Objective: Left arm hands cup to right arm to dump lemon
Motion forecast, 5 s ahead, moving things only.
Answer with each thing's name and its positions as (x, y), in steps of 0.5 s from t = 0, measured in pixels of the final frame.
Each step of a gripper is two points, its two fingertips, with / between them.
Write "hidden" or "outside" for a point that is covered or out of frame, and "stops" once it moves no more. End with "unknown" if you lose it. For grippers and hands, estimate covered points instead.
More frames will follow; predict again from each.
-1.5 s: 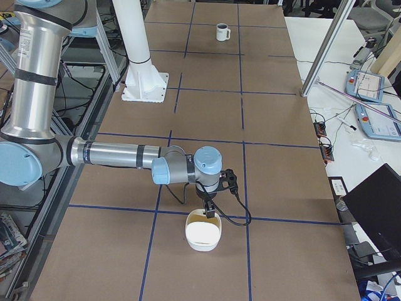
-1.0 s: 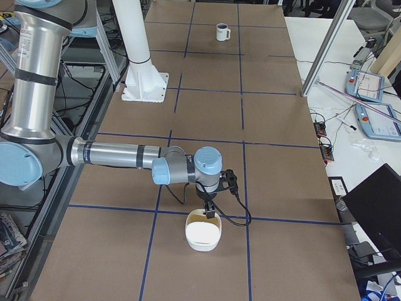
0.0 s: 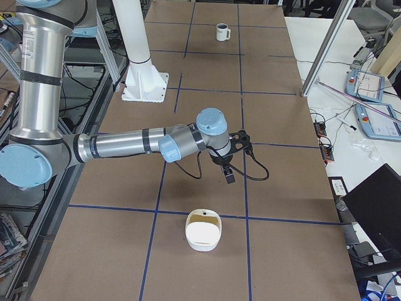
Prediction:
white mug: (222, 32) (222, 32) (222, 32) (223, 32) (225, 31) (227, 30) (234, 35) (240, 42) (240, 49) (235, 54) (229, 59)
robot's left gripper: outside (230, 5)/(229, 10) (227, 20)/(226, 25) (226, 23)/(224, 28) (226, 27)/(226, 27) (227, 24)/(227, 24) (235, 23)/(235, 23) (239, 35)/(239, 35) (238, 41)/(238, 41) (234, 47)/(234, 47) (226, 53)/(226, 53)
robot's right gripper: (224, 161)/(231, 180) (224, 161)/(231, 180) (224, 161)/(231, 180) (224, 161)/(231, 180) (225, 160)/(232, 179) (229, 155)/(237, 173) (240, 132)/(254, 146) (240, 97)/(256, 105) (232, 71)/(247, 76) (220, 58)/(232, 62) (218, 58)/(230, 62)

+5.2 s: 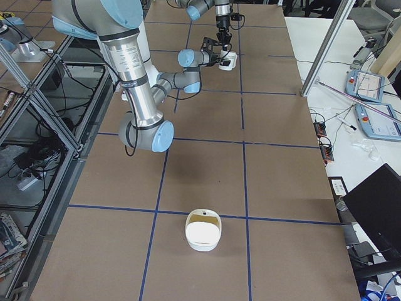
white mug: (227, 61) (225, 61) (224, 61) (223, 60) (223, 61) (231, 73) (239, 84) (236, 107) (222, 137) (212, 162) (209, 173)
lemon: hidden hidden hidden hidden hidden hidden hidden hidden hidden (210, 163) (208, 175)
robot's left gripper: (224, 53)/(225, 53) (223, 54)/(223, 54) (222, 52)/(222, 52) (218, 50)/(220, 51) (220, 40)/(224, 42) (224, 36)/(224, 41) (227, 28)/(225, 35) stops
robot's right gripper: (218, 58)/(230, 62) (218, 58)/(230, 63) (219, 59)/(230, 63) (218, 59)/(229, 63) (218, 61)/(229, 65) (226, 64)/(234, 70) (239, 82)/(246, 91) (232, 101)/(237, 114) (218, 131)/(223, 147) (209, 160)/(213, 179) (205, 171)/(207, 191)

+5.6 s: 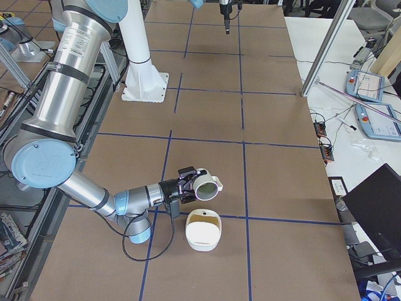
white mug: (206, 186) (206, 188) (207, 190) (207, 192) (207, 194) (206, 195) (205, 196) (206, 193) (217, 179) (228, 165) (239, 128)
robot's right gripper: (208, 173)/(208, 188) (210, 178)/(208, 189) (212, 182)/(210, 187) (212, 187)/(210, 186) (212, 191)/(211, 187) (212, 193)/(210, 187) (211, 190)/(210, 188) (207, 188)/(207, 195) (215, 175)/(215, 191) (230, 152)/(230, 172) (239, 113)/(242, 133)

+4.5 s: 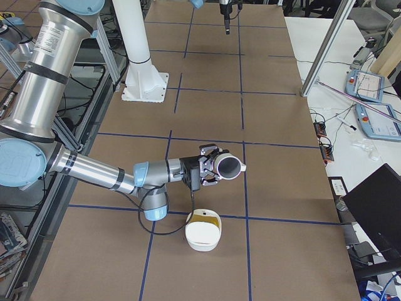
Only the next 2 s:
white mug: (227, 166) (239, 129) (248, 99) (250, 81) (245, 70)
robot's right gripper: (230, 153)/(229, 173) (239, 114)/(242, 134) (244, 97)/(252, 111) (243, 75)/(251, 86) (242, 71)/(249, 79)

